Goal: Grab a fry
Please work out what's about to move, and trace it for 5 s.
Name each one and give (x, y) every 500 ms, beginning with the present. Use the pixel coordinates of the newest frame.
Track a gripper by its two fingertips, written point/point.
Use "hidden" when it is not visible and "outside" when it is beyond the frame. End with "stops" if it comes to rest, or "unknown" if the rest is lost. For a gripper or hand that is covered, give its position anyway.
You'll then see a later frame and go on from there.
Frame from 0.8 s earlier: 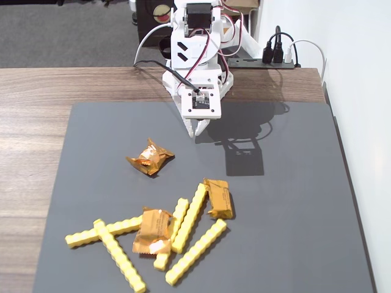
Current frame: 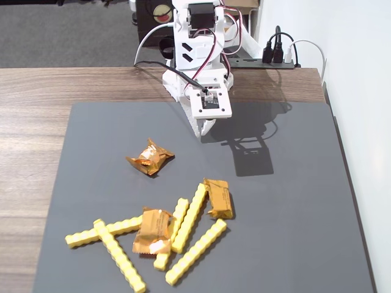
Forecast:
yellow crinkle fry: (196, 252) (196, 252) (196, 252) (196, 252) (196, 252) (196, 252) (196, 252) (196, 252) (195, 251) (193, 248) (191, 231)
gripper: (199, 135)/(199, 135) (200, 127)/(200, 127) (203, 142)/(203, 142) (217, 160)/(217, 160) (209, 187)/(209, 187) (204, 209)/(219, 216) (204, 219)/(226, 229) (208, 229)/(230, 238) (209, 230)/(219, 235) (209, 229)/(213, 231) (195, 209)/(200, 210)

